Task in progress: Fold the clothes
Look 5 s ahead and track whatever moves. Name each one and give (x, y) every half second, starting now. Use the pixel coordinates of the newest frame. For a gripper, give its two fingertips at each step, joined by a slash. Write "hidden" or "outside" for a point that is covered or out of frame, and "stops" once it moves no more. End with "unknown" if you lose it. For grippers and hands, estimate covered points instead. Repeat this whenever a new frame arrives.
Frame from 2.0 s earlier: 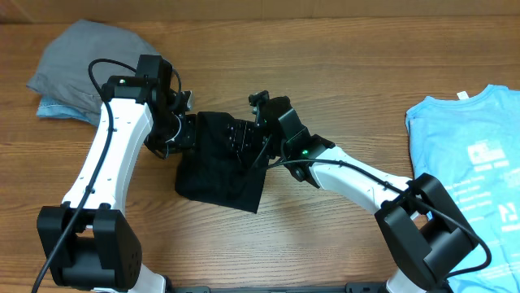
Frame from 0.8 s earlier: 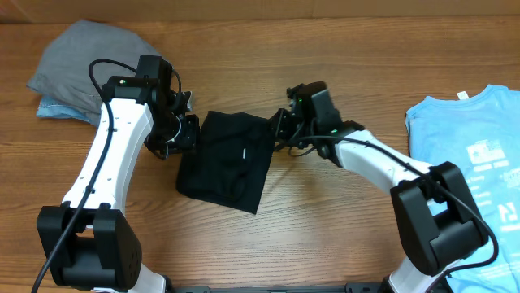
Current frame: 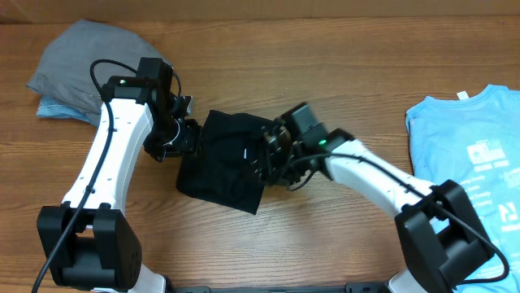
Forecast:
folded black garment: (227, 161) (227, 161) (236, 166) stops
robot's left gripper: (178, 154)/(201, 153) (177, 154)/(201, 152) (175, 154)/(202, 152) (173, 150)/(202, 149) (173, 149)/(202, 147) (173, 148)/(202, 147) (173, 149)/(202, 147) (185, 162)/(195, 161) (198, 196)/(209, 195) (201, 197)/(215, 195) (198, 159)/(216, 157)
robot's right gripper: (245, 177)/(259, 179) (233, 173)/(237, 173) (263, 198)/(272, 198) (278, 139)/(293, 142) (263, 139)/(277, 141) (266, 140)/(267, 140) (293, 126)/(307, 131) (268, 178)/(271, 178) (276, 182)/(285, 186) (260, 201)/(265, 202) (279, 197)/(279, 197)

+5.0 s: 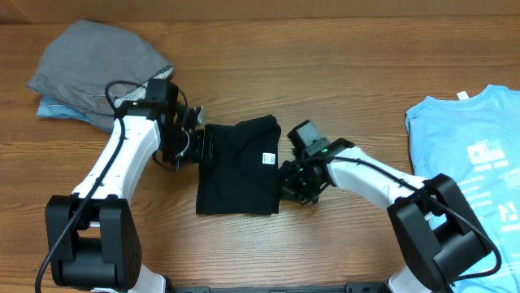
folded black garment: (240, 168) (240, 168) (240, 166) (240, 168) (239, 169) (240, 169) (250, 169) stops
robot's left gripper: (198, 159)/(216, 157) (202, 131)/(218, 131) (213, 139)/(216, 139) (210, 136)/(224, 136) (207, 124)/(221, 124) (209, 128)/(218, 128) (208, 124)/(217, 125) (223, 119)/(229, 120) (209, 121)/(220, 121) (199, 136)/(209, 132) (193, 137)/(211, 137)
robot's right gripper: (279, 197)/(279, 197) (267, 175)/(278, 179) (245, 156)/(256, 158) (227, 159)/(238, 159) (226, 158)/(233, 158) (236, 168)/(236, 168) (259, 174)/(267, 176) (276, 190)/(277, 190) (279, 197)/(284, 199) (278, 177)/(290, 179) (296, 158)/(310, 161)

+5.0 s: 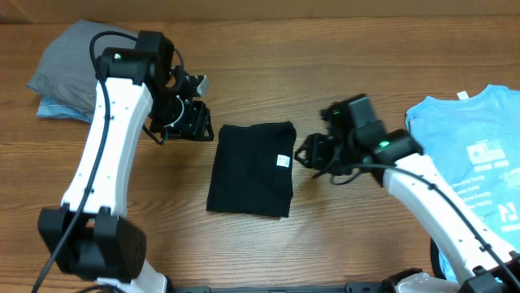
folded black garment: (253, 169) (253, 169) (260, 167) (284, 151) (301, 140) (301, 141) (293, 145) (285, 148) (287, 153) (302, 155) (305, 155)
robot's left gripper: (193, 137)/(211, 137) (189, 118)/(213, 121) (188, 123)/(213, 126) (187, 121)/(216, 125) (231, 131)/(247, 133) (253, 134)/(255, 135) (239, 144)/(239, 144) (235, 159)/(246, 158) (239, 162)/(247, 161) (238, 155)/(254, 155) (252, 124)/(266, 126)
robot's right gripper: (296, 158)/(310, 161) (273, 182)/(287, 187) (263, 198)/(270, 203) (333, 137)/(342, 144) (317, 142)/(330, 149) (303, 170)/(315, 178) (332, 182)/(344, 189) (317, 168)/(332, 176) (315, 186)/(316, 186) (341, 164)/(353, 169) (311, 166)/(324, 171)

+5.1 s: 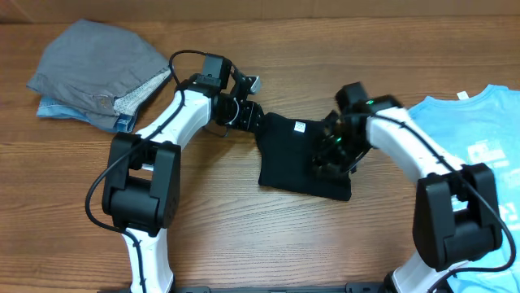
folded black garment: (305, 155) (305, 155) (306, 158) (306, 161) (308, 168) (262, 138) (176, 84) (102, 41) (102, 52) (102, 60) (102, 60)
robot's left gripper: (258, 120)/(265, 121) (242, 115)/(263, 113) (240, 146)/(266, 140) (280, 160)/(300, 152) (292, 167)/(293, 166) (250, 143)/(252, 143) (168, 64)/(169, 63) (87, 38)/(88, 37) (90, 74)/(96, 62) (25, 77)/(40, 52) (83, 46)/(83, 46)
robot's right gripper: (304, 170)/(316, 174) (303, 168)/(319, 173) (304, 173)/(318, 179) (303, 173)/(317, 180) (308, 181)/(317, 185) (330, 141)/(344, 147) (332, 137)/(347, 143) (332, 139)/(347, 145) (331, 143)/(346, 149) (331, 140)/(346, 145) (331, 136)/(345, 142)

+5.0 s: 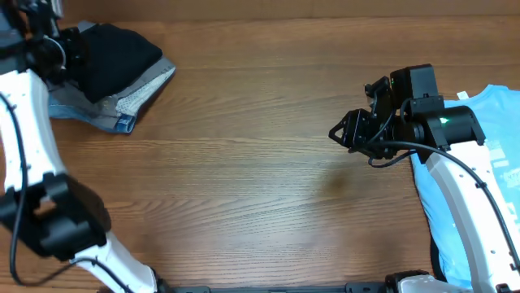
robot's left gripper: (83, 46)/(83, 46) (89, 86)/(96, 83) (57, 54)/(89, 49) (108, 129)/(168, 136) (109, 190)/(167, 192) (111, 187)/(169, 189) (110, 187)/(168, 189) (110, 187)/(168, 189) (110, 187)/(168, 189) (110, 187)/(168, 189) (97, 177)/(157, 175)
robot's right gripper: (331, 136)/(345, 142) (329, 136)/(342, 141) (330, 116)/(345, 119) (341, 127)/(378, 117) (340, 142)/(377, 135) (339, 139)/(377, 136) (355, 178)/(401, 155) (341, 193)/(380, 173) stops

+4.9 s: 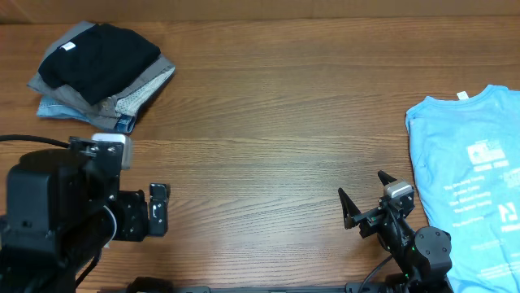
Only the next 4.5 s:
robot's left gripper: (106, 186)/(165, 187) (110, 137)/(168, 149) (136, 173)/(185, 186) (153, 172)/(196, 183) stops

